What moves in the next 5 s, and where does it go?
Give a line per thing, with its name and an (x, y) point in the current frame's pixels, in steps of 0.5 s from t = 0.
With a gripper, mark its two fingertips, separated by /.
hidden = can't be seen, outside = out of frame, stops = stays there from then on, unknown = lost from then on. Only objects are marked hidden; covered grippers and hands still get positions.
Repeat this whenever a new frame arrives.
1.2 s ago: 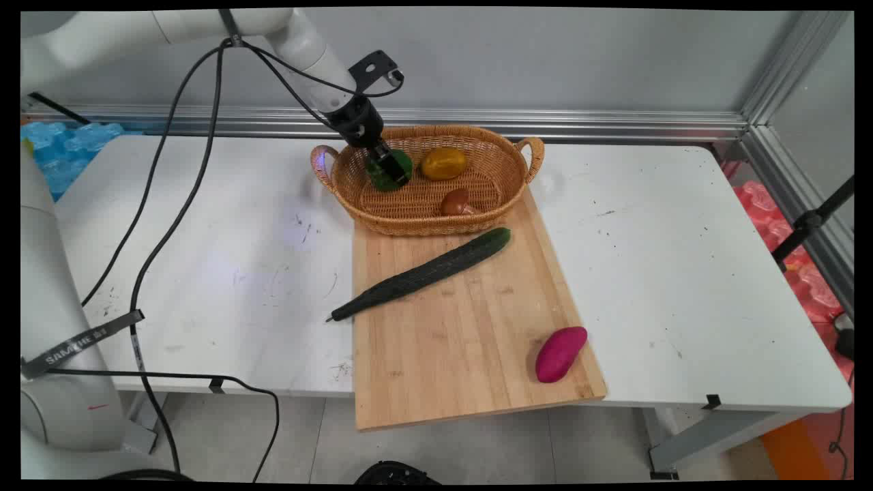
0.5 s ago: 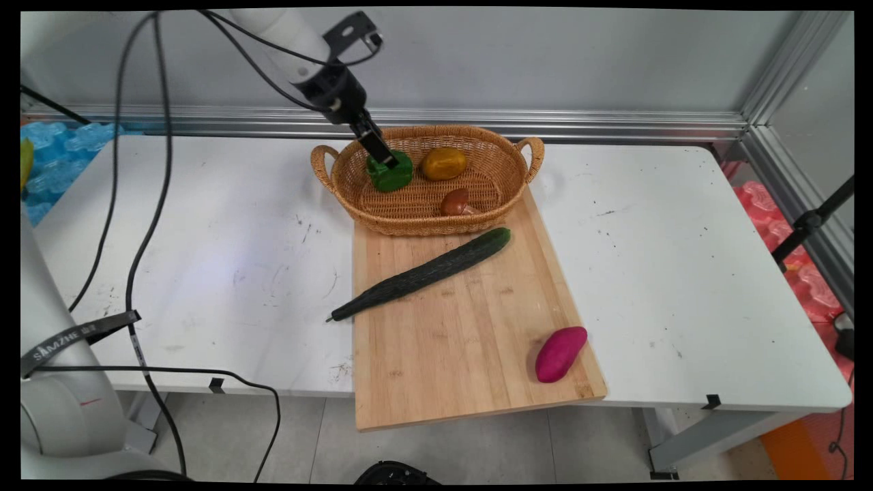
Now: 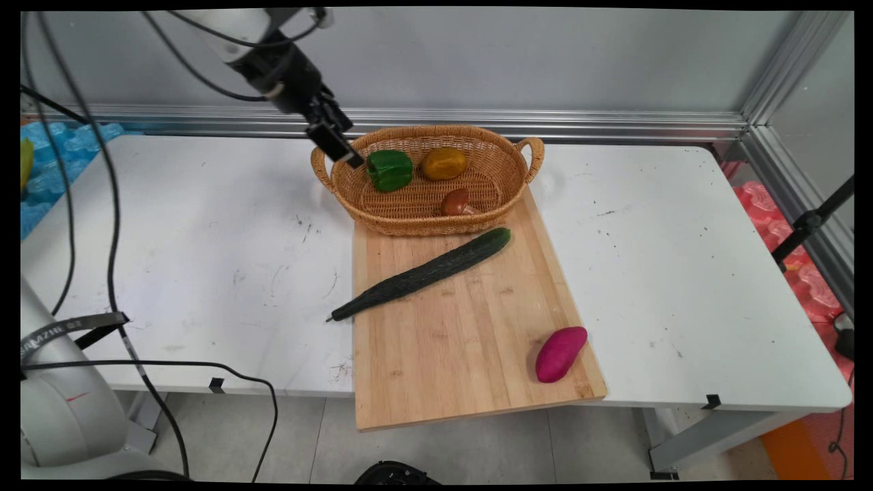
dark green cucumber: (426, 274) (426, 274) (426, 274) (426, 274) (426, 274) (426, 274) (426, 275) (427, 270) (425, 250) (424, 214) (425, 163)
black robot gripper: (356, 162)/(348, 125) (324, 182)/(320, 139) (348, 209)/(339, 163) (395, 238)/(377, 196) (421, 262)/(401, 228) (433, 280)/(413, 249) (439, 290)/(423, 263) (434, 279)/(424, 261) (428, 260)/(418, 242) (419, 226)/(411, 207) (412, 175)/(406, 158)

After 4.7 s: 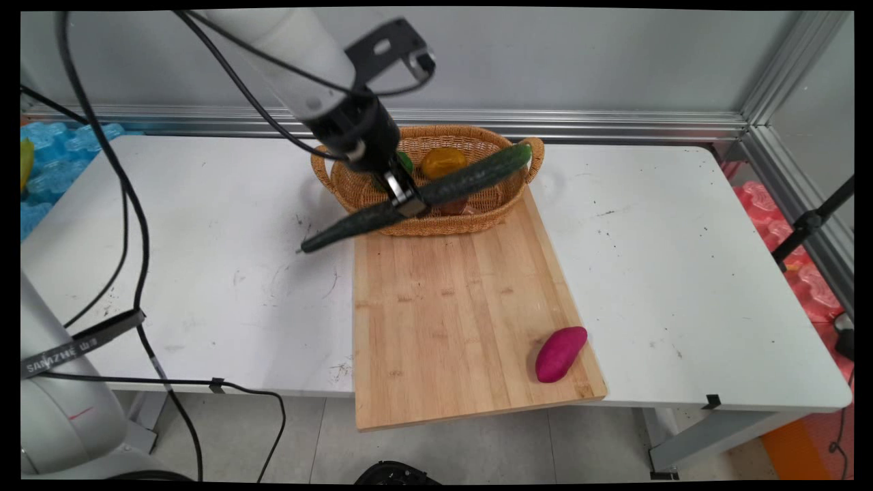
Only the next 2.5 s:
dark green cucumber: (421, 198) (426, 145) (445, 115) (458, 126) (459, 149) (458, 162)
black robot gripper: (413, 209)/(406, 191) (411, 158)/(405, 142) (434, 130)/(427, 114) (451, 138)/(444, 123) (453, 159)/(446, 144) (452, 172)/(445, 157)

